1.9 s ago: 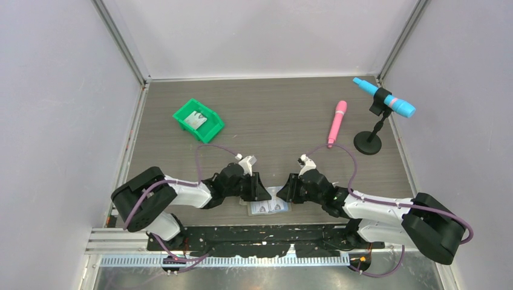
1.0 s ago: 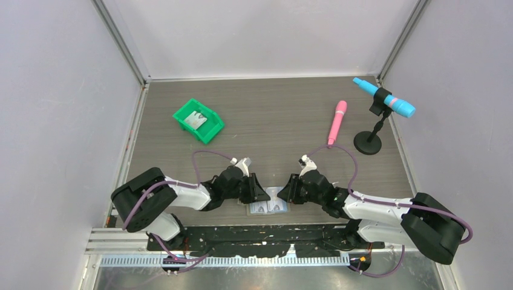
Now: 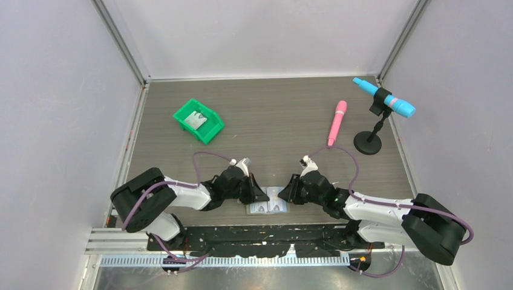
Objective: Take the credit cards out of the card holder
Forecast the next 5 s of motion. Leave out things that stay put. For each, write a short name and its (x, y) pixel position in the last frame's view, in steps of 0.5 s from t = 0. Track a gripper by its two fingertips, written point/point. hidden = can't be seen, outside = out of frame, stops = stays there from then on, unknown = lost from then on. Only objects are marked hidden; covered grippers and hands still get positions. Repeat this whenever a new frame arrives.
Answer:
white patterned credit card: (277, 200) (268, 198) (261, 195) (260, 187) (263, 188) (266, 192) (267, 203) (266, 206) (265, 207) (257, 188) (221, 156)
robot's left gripper: (268, 198)/(269, 198) (262, 196)/(262, 196) (250, 191)/(251, 190) (253, 184)/(253, 184) (256, 183)/(256, 183) (248, 184)/(255, 187) (250, 179)/(258, 187) (260, 193)/(265, 198) (264, 199)/(264, 199) (253, 181)/(254, 181) (217, 152)/(218, 152)
robot's right gripper: (279, 195)/(283, 195) (283, 195)/(287, 195) (283, 193)/(288, 192) (268, 190)/(275, 186) (264, 193)/(266, 190) (267, 201)/(268, 200) (270, 214)/(270, 214) (269, 215)/(269, 215) (269, 216)/(269, 215) (268, 206)/(274, 195) (271, 198)/(284, 192)

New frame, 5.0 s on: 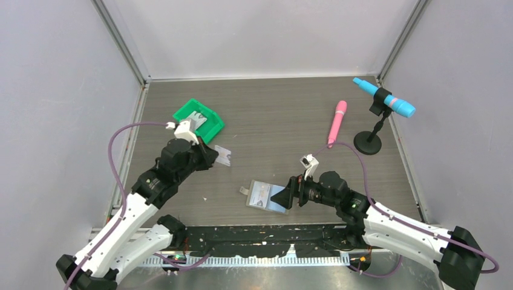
white patterned credit card: (220, 155) (208, 138) (196, 121) stops
robot's left gripper: (217, 152)/(217, 152) (186, 130)/(186, 130) (187, 114)/(187, 114) (188, 113)/(188, 113) (185, 107)/(185, 107) (187, 113)/(188, 113) (189, 113)/(190, 112) (187, 117)/(192, 112) (188, 105)/(195, 98) (205, 134)/(216, 129) (235, 181)/(243, 180)
robot's right gripper: (271, 198)/(284, 192) (273, 194)/(285, 188) (269, 190)/(283, 183) (269, 191)/(283, 184) (267, 192)/(281, 186) (265, 191)/(279, 185) (265, 190)/(279, 183) (268, 186)/(283, 179) (271, 183)/(287, 176) (271, 183)/(288, 177) (273, 188)/(289, 186)

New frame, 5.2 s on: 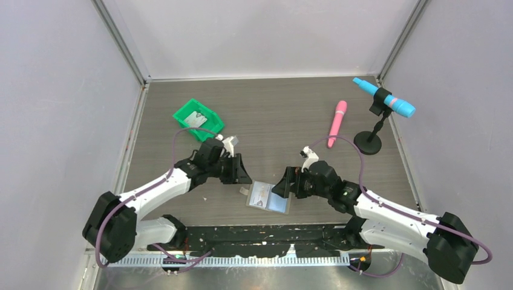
robot's left gripper: (246, 181)/(251, 181) (251, 190)/(253, 189) (250, 195)/(252, 195) stops
robot's right gripper: (273, 190)/(289, 189) (268, 190)/(279, 191) (265, 194)/(273, 195) (264, 193)/(271, 194) (264, 194)/(272, 195) (264, 193)/(270, 194) (267, 193)/(270, 194) (269, 192)/(269, 192) (273, 188)/(273, 188) (268, 190)/(272, 191) (266, 193)/(271, 193)

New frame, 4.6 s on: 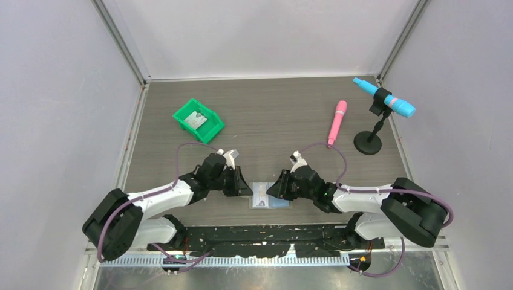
white patterned credit card: (261, 195) (262, 195) (262, 195) (263, 195) (264, 195) (265, 195) (266, 195) (269, 195) (274, 195) (280, 188) (276, 196)
robot's left gripper: (251, 193)/(253, 193) (253, 196)/(254, 196) (253, 196)/(254, 196) (253, 196)/(254, 196) (255, 196)/(255, 196) (255, 196)/(255, 196) (255, 196)/(255, 196) (255, 196)/(255, 196) (255, 196)/(256, 196) (251, 197)/(253, 197) (250, 180)/(256, 182)
robot's right gripper: (267, 191)/(271, 192) (266, 193)/(271, 194) (265, 192)/(270, 193) (267, 192)/(268, 193) (271, 191)/(272, 191) (272, 191)/(272, 191) (273, 191)/(274, 191) (273, 193)/(274, 193) (279, 193)/(279, 193) (287, 184)/(287, 184) (281, 194)/(282, 194)

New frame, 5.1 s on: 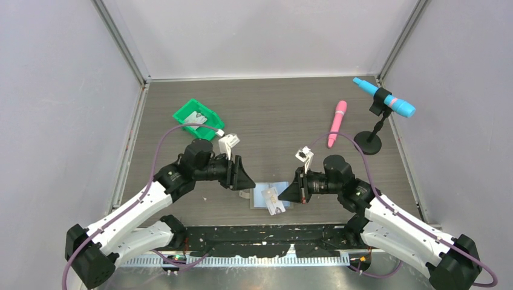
white patterned credit card: (273, 201) (270, 208) (266, 211) (264, 213) (263, 197) (216, 133) (202, 123) (195, 119) stops
robot's left gripper: (249, 182)/(255, 185) (252, 194)/(256, 197) (258, 199)/(261, 202) (261, 202)/(261, 202) (261, 187)/(261, 187) (208, 129)/(209, 129) (183, 115)/(183, 115) (183, 111)/(183, 111) (185, 110)/(185, 109) (187, 113)/(187, 113) (184, 114)/(187, 111)
robot's right gripper: (279, 197)/(279, 196) (276, 203)/(276, 202) (272, 207)/(272, 206) (270, 208)/(270, 208) (272, 203)/(277, 192) (276, 201)/(285, 190) (273, 200)/(283, 190) (271, 199)/(282, 190) stops

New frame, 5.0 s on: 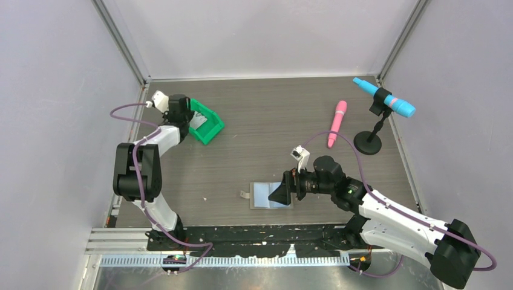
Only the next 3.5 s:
robot's left gripper: (184, 114)/(187, 111) (181, 108)/(187, 103) (216, 155)/(223, 152) (211, 174)/(221, 172) (210, 180)/(220, 178) (210, 180)/(220, 178) (211, 180)/(221, 178) (201, 166)/(220, 169)
robot's right gripper: (269, 197)/(281, 189) (272, 190)/(286, 183) (274, 186)/(292, 185) (258, 193)/(280, 191) (252, 198)/(274, 194) (260, 196)/(268, 195) (256, 196)/(272, 193) (268, 175)/(291, 171)

